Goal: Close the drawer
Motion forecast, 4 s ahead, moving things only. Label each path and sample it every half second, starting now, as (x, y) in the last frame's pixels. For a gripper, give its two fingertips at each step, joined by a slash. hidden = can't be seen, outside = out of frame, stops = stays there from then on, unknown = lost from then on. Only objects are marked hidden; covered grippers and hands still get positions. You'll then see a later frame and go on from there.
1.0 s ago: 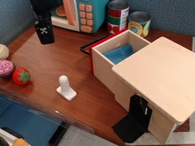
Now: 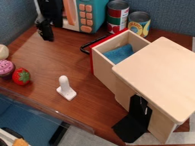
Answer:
wooden drawer with red front: (116, 57) (116, 57) (116, 57) (117, 57) (119, 59) (121, 61) (125, 65) (132, 72) (140, 78)
black robot gripper: (50, 41)/(59, 27) (62, 41)/(76, 30) (74, 40)/(87, 30) (80, 43)/(92, 34) (83, 51)/(96, 41) (85, 58)/(100, 48) (88, 64)/(104, 54) (93, 70)/(108, 60) (97, 75)/(113, 66)

